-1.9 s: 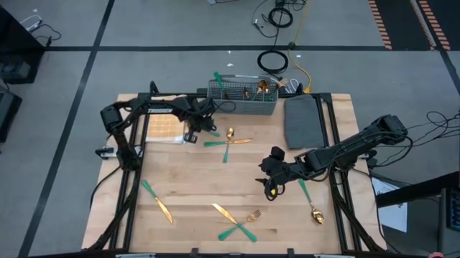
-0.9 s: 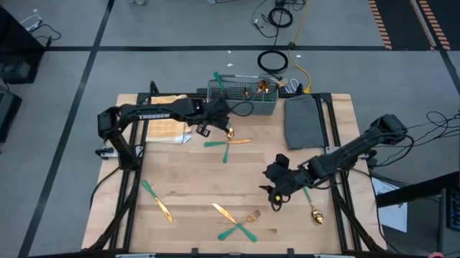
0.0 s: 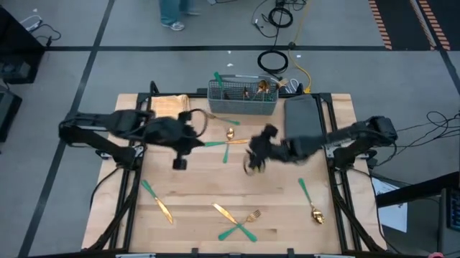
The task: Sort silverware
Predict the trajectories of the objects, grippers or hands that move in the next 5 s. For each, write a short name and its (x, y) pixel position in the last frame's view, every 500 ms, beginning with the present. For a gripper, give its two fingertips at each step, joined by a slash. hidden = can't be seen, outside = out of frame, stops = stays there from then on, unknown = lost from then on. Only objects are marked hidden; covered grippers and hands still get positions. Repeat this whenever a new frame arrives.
green-handled gold fork: (224, 119) (224, 119) (224, 119) (224, 119) (224, 119) (224, 119) (225, 118) (229, 119) (232, 121) (236, 123) (236, 123)
robot's left gripper: (203, 144)/(203, 144) (190, 152)/(190, 153) (190, 159)/(190, 160) (191, 146)/(191, 147) (201, 115)/(201, 115) (204, 100)/(204, 100) (210, 109)/(210, 109) (225, 137)/(225, 137) (221, 123)/(221, 123) (215, 115)/(215, 115) (221, 119)/(221, 119)
robot's right gripper: (245, 149)/(250, 137) (229, 125)/(233, 114) (235, 113)/(235, 112) (239, 117)/(239, 117) (247, 129)/(247, 129) (258, 144)/(258, 144) (256, 157)/(256, 157) (255, 160)/(255, 160) (259, 146)/(259, 146) (256, 147)/(256, 147) (254, 152)/(254, 152)

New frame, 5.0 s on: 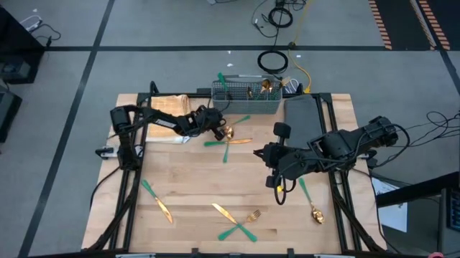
green-handled gold fork: (236, 123) (245, 145) (249, 165) (252, 166) (253, 166) (253, 166) hidden hidden (268, 90) stops
green-handled gold spoon: (228, 145) (242, 157) (255, 175) stops
robot's left gripper: (221, 119)/(221, 119) (240, 147)/(240, 147) (234, 175)/(234, 175) (203, 187)/(203, 187) (183, 186)/(183, 187) (173, 188)/(173, 188) (159, 173)/(158, 174) (151, 148)/(151, 148) (151, 145)/(151, 145) (152, 147)/(152, 147) (152, 151)/(152, 151)
robot's right gripper: (254, 152)/(254, 152) (253, 155)/(253, 155) (260, 158)/(260, 154) (248, 157)/(249, 149) (249, 168)/(249, 160) (251, 167)/(251, 167) (237, 142)/(237, 142) (264, 83)/(264, 83) (271, 81)/(271, 81) (269, 91)/(270, 90) (260, 103)/(263, 99)

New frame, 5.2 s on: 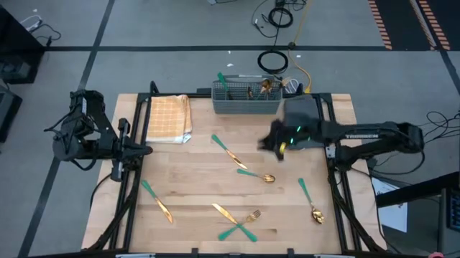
green-handled gold spoon: (257, 176) (257, 176) (257, 176) (257, 176) (262, 136) (267, 102) (267, 86) stops
robot's left gripper: (153, 151)/(153, 152) (155, 155)/(154, 156) (155, 161)/(155, 162) (155, 162)/(155, 163) (157, 165)/(156, 166) (159, 169)/(158, 170) stops
robot's right gripper: (256, 147)/(256, 142) (249, 177)/(249, 170) (259, 180)/(259, 172) (260, 176)/(260, 176) (266, 149)/(266, 149) (276, 98)/(276, 98) (272, 83)/(272, 83) (270, 82)/(270, 82) (273, 83)/(273, 83) (274, 87)/(273, 86) (275, 85)/(271, 81)

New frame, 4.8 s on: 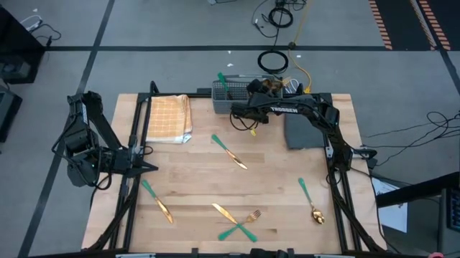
green-handled gold fork: (240, 225) (240, 225) (240, 225) (240, 225) (240, 225) (242, 220) (243, 189) hidden hidden (285, 79) (286, 85)
robot's left gripper: (159, 169)/(159, 170) (159, 169)/(159, 170) (160, 171)/(160, 172) (162, 175)/(162, 175) (164, 181)/(163, 182) (164, 182)/(164, 183) (164, 182)/(164, 183) (164, 183)/(164, 184) (164, 181)/(164, 181) stops
robot's right gripper: (275, 88)/(272, 85) (275, 84)/(273, 79) (259, 174)/(259, 167) (251, 223)/(248, 216) (247, 227)/(244, 220) (248, 215)/(247, 213) (251, 192)/(251, 192) (257, 118)/(257, 118) (288, 73)/(288, 73) (290, 73)/(290, 73) (297, 84)/(297, 84)

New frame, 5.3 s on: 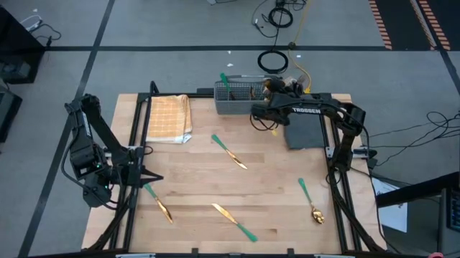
green-handled gold knife: (229, 151) (229, 151) (229, 151) (229, 151) (229, 151) (229, 151) (229, 151) (229, 151) (233, 149) (238, 147) (242, 145)
green-handled gold knife: (157, 201) (157, 201) (157, 201) (157, 201) (157, 201) (157, 201) (157, 201) (161, 198) (191, 173) (226, 144) (254, 120)
robot's left gripper: (164, 178)/(164, 178) (164, 177)/(164, 177) (164, 178)/(164, 178) (166, 181)/(165, 181) (179, 186)/(180, 187) (155, 193)/(155, 193) (146, 197)/(146, 197) (156, 192)/(156, 192) (202, 169)/(203, 169) (211, 183)/(211, 183) (180, 187)/(180, 188)
robot's right gripper: (294, 84)/(294, 84) (290, 87)/(288, 85) (289, 91)/(283, 86) (284, 83)/(280, 78) (263, 87)/(266, 80) (254, 103)/(258, 95) (252, 114)/(256, 105) (251, 119)/(254, 110) (250, 121)/(254, 112) (251, 126)/(254, 117) (246, 123)/(251, 117)

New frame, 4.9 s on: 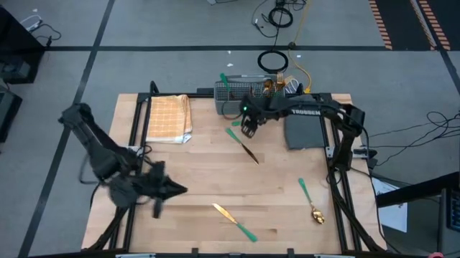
green-handled gold knife: (242, 145) (242, 145) (242, 145) (242, 145) (239, 147) (235, 142) (230, 106) (231, 81) (239, 113) (247, 145) (246, 148)
robot's left gripper: (188, 189)/(188, 190) (164, 176)/(164, 177) (161, 180)/(161, 181) (159, 183)/(159, 183) (159, 183)/(159, 184) (159, 185)/(159, 185) (156, 188)/(156, 189) (156, 187)/(155, 187) (157, 184)/(156, 184) stops
robot's right gripper: (247, 126)/(251, 119) (241, 133)/(246, 127) (233, 141)/(237, 134) (239, 146)/(242, 142) (237, 147)/(237, 147) (223, 140)/(223, 140) (213, 94)/(213, 94) (230, 74)/(230, 74) (233, 75)/(233, 75) (235, 109)/(238, 106) (247, 125)/(254, 122)

